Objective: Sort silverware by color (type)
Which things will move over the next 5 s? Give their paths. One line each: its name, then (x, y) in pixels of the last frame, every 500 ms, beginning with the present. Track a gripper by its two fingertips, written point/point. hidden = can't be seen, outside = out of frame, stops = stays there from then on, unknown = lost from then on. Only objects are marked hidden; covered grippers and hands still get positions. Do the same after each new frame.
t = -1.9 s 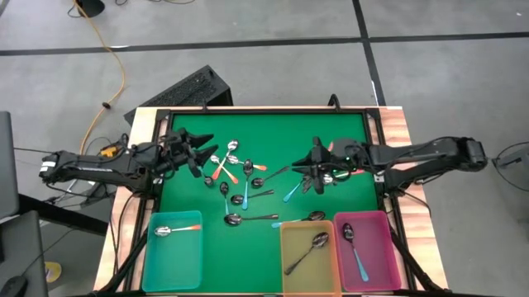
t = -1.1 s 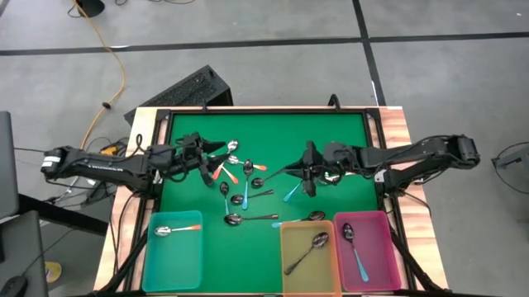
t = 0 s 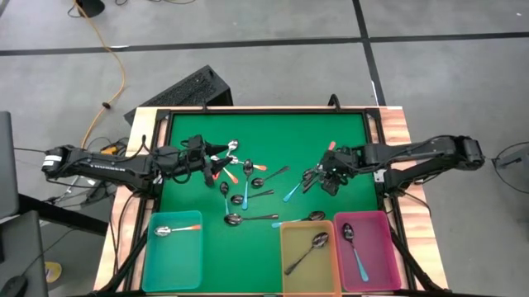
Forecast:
robot's left gripper: (229, 148)/(233, 158) (229, 149)/(233, 159) (229, 149)/(233, 159) (230, 149)/(233, 158) (229, 148)/(232, 157) (230, 148)/(232, 157) (216, 141)/(213, 150) (223, 136)/(226, 145) (226, 132)/(229, 141) stops
robot's right gripper: (324, 178)/(329, 169) (322, 174)/(330, 169) (321, 174)/(329, 170) (313, 167)/(321, 163) (298, 160)/(306, 156) (285, 157)/(292, 152) (275, 148)/(279, 142) (275, 146)/(279, 138) (274, 135)/(278, 127) (275, 131)/(279, 123) (275, 129)/(279, 121)

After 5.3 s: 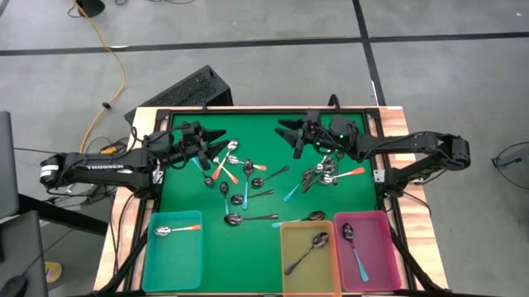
robot's left gripper: (226, 131)/(229, 141) (226, 133)/(228, 142) (223, 130)/(227, 138) (222, 127)/(226, 133) (222, 125)/(226, 132) (214, 124)/(218, 132) (202, 120)/(208, 127) (202, 125)/(207, 132) (195, 127)/(199, 133) (197, 130)/(201, 136) (198, 131)/(201, 137)
robot's right gripper: (275, 129)/(278, 121) (273, 137)/(276, 128) (274, 133)/(277, 123) (280, 132)/(284, 123) (284, 141)/(289, 132) (284, 139)/(288, 131) (278, 127)/(283, 118) (277, 134)/(280, 126) (283, 164)/(285, 155) (294, 171)/(299, 162) (302, 161)/(309, 155)

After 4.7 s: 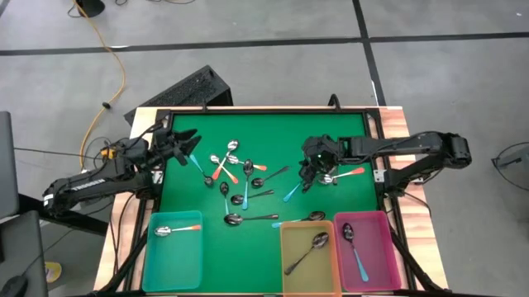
silver spoon with orange handle: hidden hidden hidden hidden (303, 149) hidden hidden (292, 146) hidden (291, 146) (291, 146)
robot's right gripper: (298, 164)/(304, 156) (307, 163)/(315, 157) (308, 175)/(315, 169) (309, 175)/(311, 173) (306, 171)/(307, 171) (298, 163)/(298, 163) (288, 157)/(288, 157) (286, 150)/(286, 150) (283, 144)/(283, 144) (287, 145)/(289, 144) (293, 166)/(300, 159)

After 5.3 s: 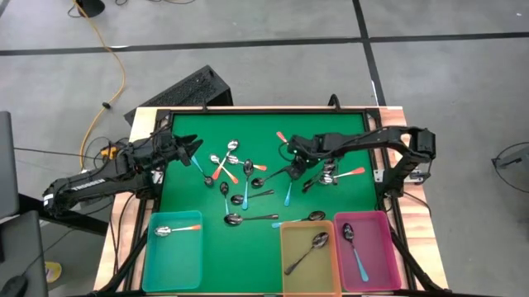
black spoon with blue handle: (291, 186) (291, 186) (291, 186) (290, 186) (290, 186) (294, 185) (295, 180) (291, 174) (301, 194) (324, 221) (346, 242)
robot's right gripper: (294, 169)/(301, 163) (291, 171)/(298, 165) (289, 170)/(296, 166) (290, 171)/(297, 166) (290, 174)/(295, 170) (290, 173)/(290, 172) (285, 164)/(285, 163) (279, 155)/(279, 155) (277, 177)/(277, 176) (320, 204)/(320, 203) (343, 219)/(343, 219)

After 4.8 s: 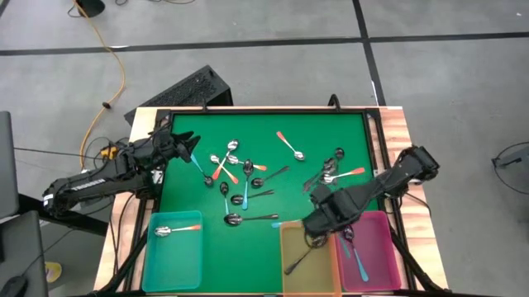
black spoon with blue handle: (339, 234) (357, 253) (366, 257) (368, 255) (370, 252) stops
robot's left gripper: (194, 133)/(200, 136) (194, 133)/(200, 137) (194, 132)/(200, 136) (194, 132)/(200, 136) (194, 132)/(200, 136) (194, 132)/(200, 136) (198, 137)/(203, 142) (202, 143)/(207, 151) (209, 155)/(214, 164) (210, 149)/(217, 157) (214, 151)/(222, 159)
robot's right gripper: (331, 212)/(331, 211) (360, 227)/(361, 227) (367, 236)/(368, 236) (370, 234)/(370, 234) (367, 230)/(368, 230) (366, 229)/(369, 229) (351, 218)/(355, 216) (331, 195)/(334, 192) (324, 185)/(327, 183) (323, 178)/(327, 175) (323, 177)/(326, 175)

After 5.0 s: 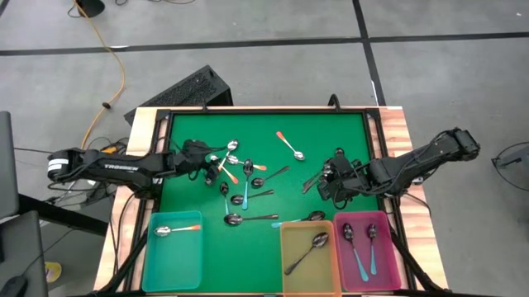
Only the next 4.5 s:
silver spoon with orange handle: (225, 159) (225, 159) (226, 159) (228, 160) (233, 157) (236, 149) (234, 141) (230, 138) stops
robot's left gripper: (214, 151)/(222, 159) (215, 154)/(223, 161) (222, 156)/(230, 164) (228, 159)/(229, 160) (234, 157)/(235, 157) (238, 148)/(239, 148) (237, 139)/(237, 140) (233, 136)/(233, 137) stops
robot's right gripper: (323, 177)/(326, 175) (323, 177)/(326, 175) (323, 176)/(326, 174) (322, 176)/(326, 173) (320, 173)/(323, 171) (312, 175)/(315, 173) (276, 158)/(278, 155) (250, 153)/(252, 145) (233, 150)/(236, 139) (232, 140)/(238, 130)

